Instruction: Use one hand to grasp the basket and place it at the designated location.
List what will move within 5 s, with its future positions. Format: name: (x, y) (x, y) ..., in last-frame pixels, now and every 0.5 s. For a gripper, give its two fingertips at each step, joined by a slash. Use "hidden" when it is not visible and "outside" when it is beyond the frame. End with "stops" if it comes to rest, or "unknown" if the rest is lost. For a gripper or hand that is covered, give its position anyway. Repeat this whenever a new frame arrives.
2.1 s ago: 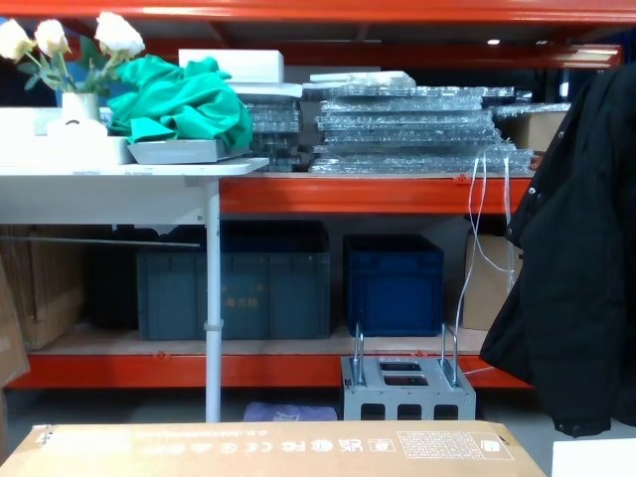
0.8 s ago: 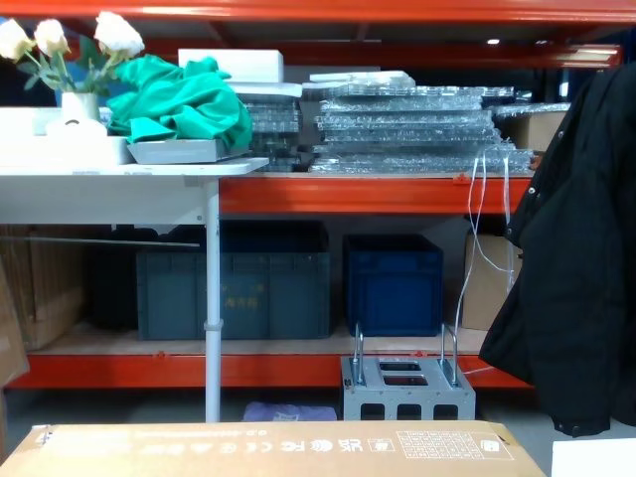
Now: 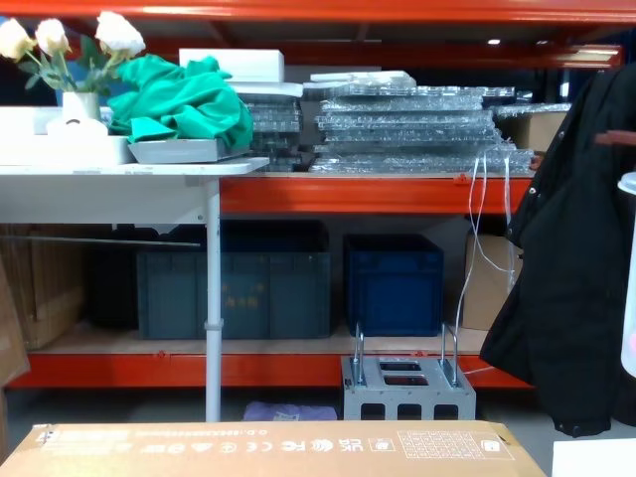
clear plastic basket with brown handle: (630, 268) (602, 287) (573, 305) (545, 323) (490, 332) (431, 348) (393, 379) (391, 413) (395, 439) (406, 453) (407, 459)
black robot gripper: outside outside outside outside outside (566, 271)/(547, 242) (524, 362)/(507, 328) (504, 442)/(489, 416) (492, 475)/(476, 475) (490, 475)/(475, 475) (491, 475)/(471, 475)

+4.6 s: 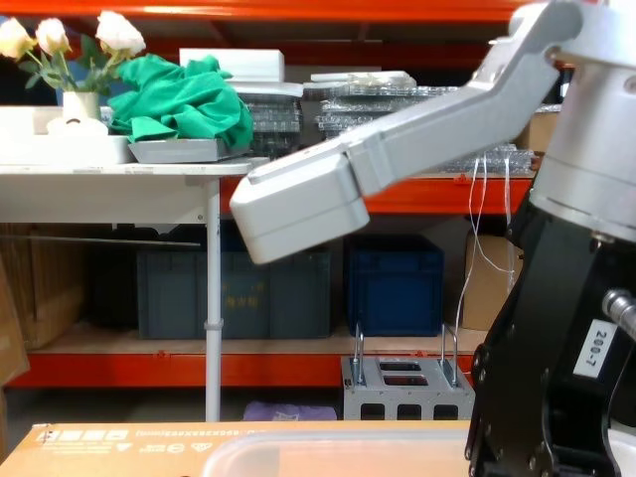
clear plastic basket with brown handle: (407, 456) (407, 459) (415, 461) (422, 463) stops
black robot gripper: (490, 475)/(475, 475) (492, 475)/(470, 475) (497, 475)/(468, 428) (503, 475)/(465, 380) (505, 462)/(467, 365) (507, 446)/(470, 351) (500, 457)/(467, 365) (501, 475)/(464, 411) (513, 475)/(463, 445) (514, 475)/(466, 467) (502, 475)/(469, 475)

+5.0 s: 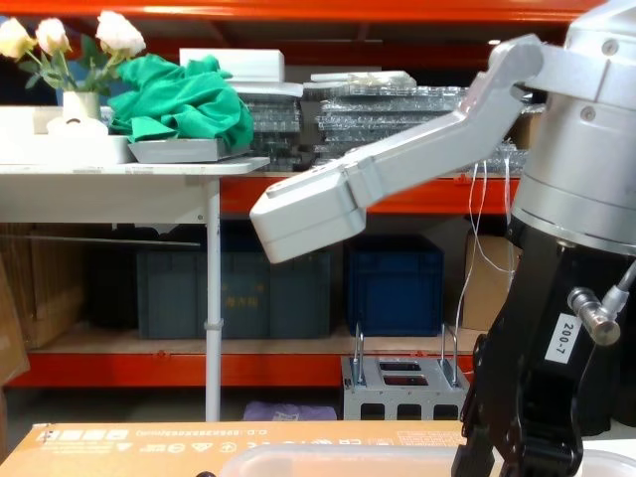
clear plastic basket with brown handle: (422, 463) (412, 456) (412, 450) (420, 441) (434, 411) (473, 381) (519, 353) (570, 331) (609, 302) hidden hidden
black robot gripper: (502, 475)/(469, 475) (490, 475)/(476, 475) (492, 475)/(479, 475) (509, 475)/(499, 453) (532, 415)/(526, 390) (580, 343)/(578, 321) (634, 272)/(634, 252) outside outside outside outside

